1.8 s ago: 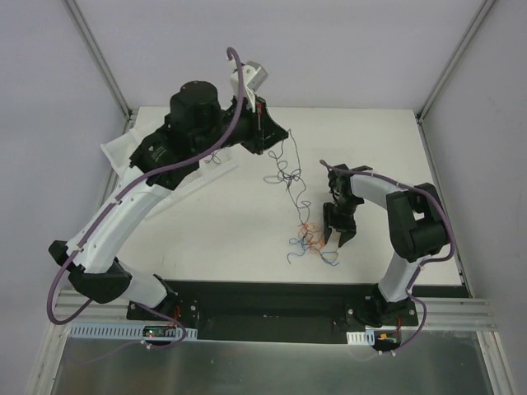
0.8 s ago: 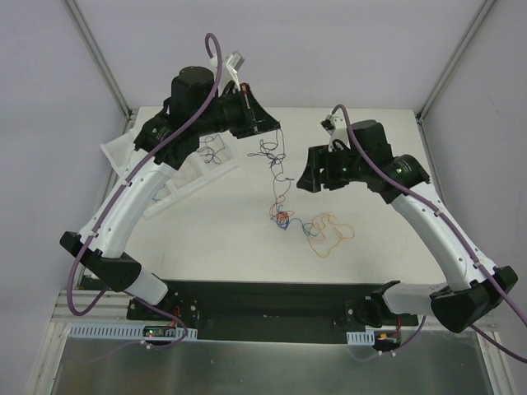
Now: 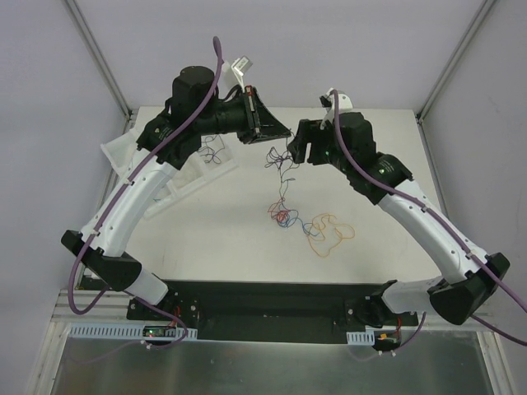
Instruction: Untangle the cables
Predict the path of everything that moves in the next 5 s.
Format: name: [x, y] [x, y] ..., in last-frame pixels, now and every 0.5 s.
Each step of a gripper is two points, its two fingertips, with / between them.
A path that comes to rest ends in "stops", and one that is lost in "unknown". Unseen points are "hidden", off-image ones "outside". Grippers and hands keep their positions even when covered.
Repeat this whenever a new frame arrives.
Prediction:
dark purple cable: [282, 160] [286, 160] [274, 127] [251, 126] [228, 124] [207, 123] [207, 108] [209, 120] [211, 139] [211, 150] [211, 150]
robot's left gripper: [291, 132]/[291, 132] [294, 119]/[295, 119] [246, 94]/[247, 94] [230, 116]/[230, 116] [223, 104]/[223, 103] [209, 69]/[210, 69] [198, 50]/[199, 49] [191, 58]/[191, 57] [204, 98]/[205, 97] [202, 138]/[202, 138] [203, 138]/[209, 135]
robot's right gripper: [289, 146]/[312, 143] [293, 164]/[315, 164] [332, 207]/[354, 208] [302, 215]/[321, 213] [290, 226]/[299, 225] [313, 232]/[324, 232] [316, 230]/[326, 231] [318, 230]/[328, 231] [319, 230]/[330, 231] [321, 229]/[331, 230] [323, 231]/[334, 232]

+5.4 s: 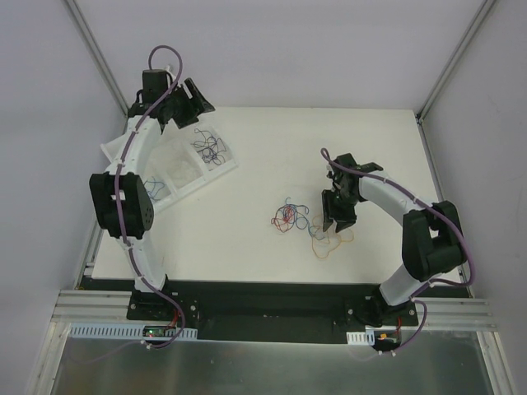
red cable: [283, 218] [283, 218] [283, 218] [283, 218] [283, 218] [283, 218] [283, 218] [283, 218] [283, 218] [288, 215] [293, 211]
orange cable: [329, 235] [328, 235] [323, 238] stops
robot's left gripper: [199, 118]/[214, 108] [207, 131]/[223, 122] [245, 179]/[259, 177] [265, 204]/[277, 204] [271, 218]/[285, 219] [274, 218]/[278, 219] [279, 207]/[280, 207] [269, 212]/[282, 210] [271, 220]/[282, 217] [275, 223]/[278, 222] [282, 213]/[283, 212]
robot's right gripper: [325, 230]/[336, 230] [343, 226]/[356, 227] [322, 229]/[334, 227] [313, 225]/[325, 225] [320, 234]/[331, 235] [318, 235]/[329, 236] [295, 225]/[310, 226] [302, 226]/[317, 229] [302, 226]/[317, 229] [302, 226]/[317, 230] [296, 222]/[311, 224]

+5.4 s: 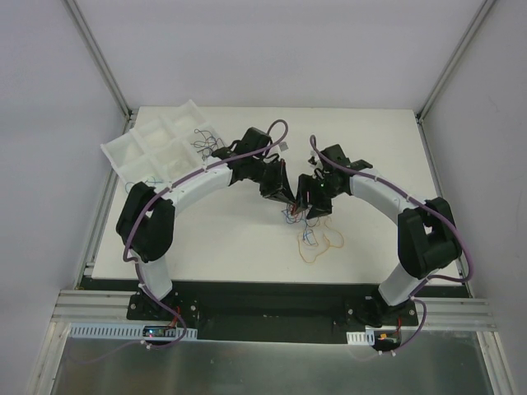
dark purple cable: [301, 214] [304, 204] [292, 162] [288, 157] [294, 159] [294, 155] [290, 153] [279, 146] [270, 176] [284, 238] [287, 236]
red cable: [296, 208] [311, 216] [320, 215] [307, 219] [302, 218] [294, 206] [286, 191] [305, 192] [333, 196] [335, 202] [326, 201]
robot's left gripper: [296, 202]/[296, 202] [300, 182]/[301, 182] [273, 119]/[273, 120] [279, 113]/[280, 114] [281, 116]/[282, 116] [284, 106]/[285, 107] [282, 103]/[282, 104] [279, 100]/[280, 101] [172, 84]/[173, 85] [235, 125]/[243, 127] [266, 229]/[282, 235]
robot's right gripper: [292, 213]/[307, 217] [319, 215]/[333, 218] [332, 227]/[348, 229] [316, 206]/[334, 209] [282, 196]/[296, 196] [279, 200]/[294, 202] [284, 191]/[296, 193] [295, 189]/[295, 189] [335, 208]/[335, 208] [336, 217]/[337, 217] [332, 215]/[333, 216]

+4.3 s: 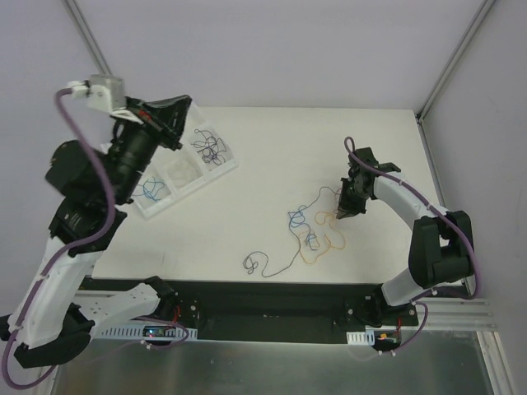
dark purple cable: [283, 239] [287, 235] [287, 236] [287, 227] [296, 174] [256, 114] [228, 131] [234, 162] [230, 182] [221, 202] [221, 202]
red cable: [339, 202] [327, 202] stops
robot's left gripper: [191, 96]/[192, 96] [268, 209]/[282, 213] [267, 252]/[283, 261] [264, 250]/[265, 251] [288, 160]/[289, 161] [230, 69]/[232, 70] [178, 94]/[180, 94] [200, 133]/[201, 133] [205, 161]/[206, 161] [236, 193]/[237, 193] [218, 193]/[232, 193]
robot's right gripper: [338, 217]/[338, 217] [333, 215]/[334, 215] [332, 216]/[334, 216] [326, 215]/[342, 219] [328, 213]/[348, 217] [333, 213]/[359, 219] [315, 208]/[336, 216] [306, 198]/[328, 202] [308, 201]/[330, 205] [310, 202]/[332, 207] [310, 204]/[333, 210]

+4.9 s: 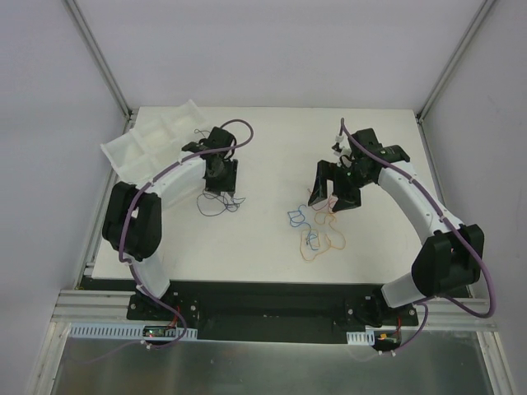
dark purple cable: [221, 202] [221, 202] [224, 202] [222, 205] [219, 185] [218, 132] [208, 108] [202, 111] [205, 128] [210, 147] [210, 148]
robot's left gripper: [221, 194]/[232, 194] [214, 197]/[237, 196] [226, 204]/[235, 203] [227, 209]/[228, 209] [225, 155]/[226, 155] [217, 84]/[218, 84] [196, 32]/[197, 32] [186, 47]/[187, 47] [198, 98]/[199, 98] [202, 139]/[203, 138] [194, 137]/[207, 131]

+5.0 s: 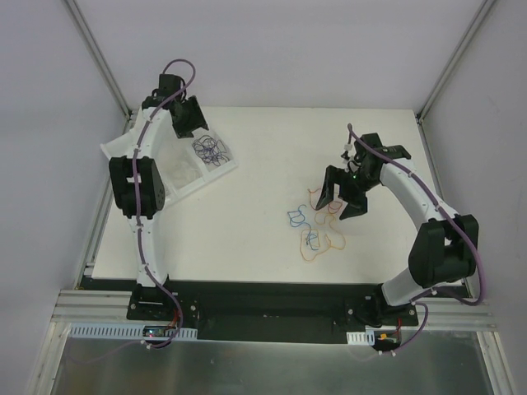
blue cable: [303, 227] [303, 227] [303, 227] [287, 231] [272, 234] [269, 235] [263, 231] [263, 230] [235, 198] [186, 145] [151, 158]
orange cable: [323, 236] [323, 236] [320, 238] [303, 241] [286, 243] stops
robot's left gripper: [193, 134]/[207, 128] [208, 143]/[223, 139] [233, 203]/[249, 206] [232, 204]/[247, 209] [258, 223]/[268, 224] [263, 224]/[279, 228] [245, 215]/[267, 220] [242, 221]/[259, 224] [244, 197]/[244, 197] [173, 146]/[174, 146] [128, 161]/[129, 160]
robot's right gripper: [318, 208]/[340, 217] [323, 209]/[347, 218] [309, 228]/[332, 233] [265, 229]/[287, 232] [300, 215]/[323, 220] [302, 230]/[324, 232] [300, 230]/[322, 233] [297, 233]/[317, 235] [293, 244]/[299, 244] [297, 245]/[302, 245] [307, 231]/[312, 231]

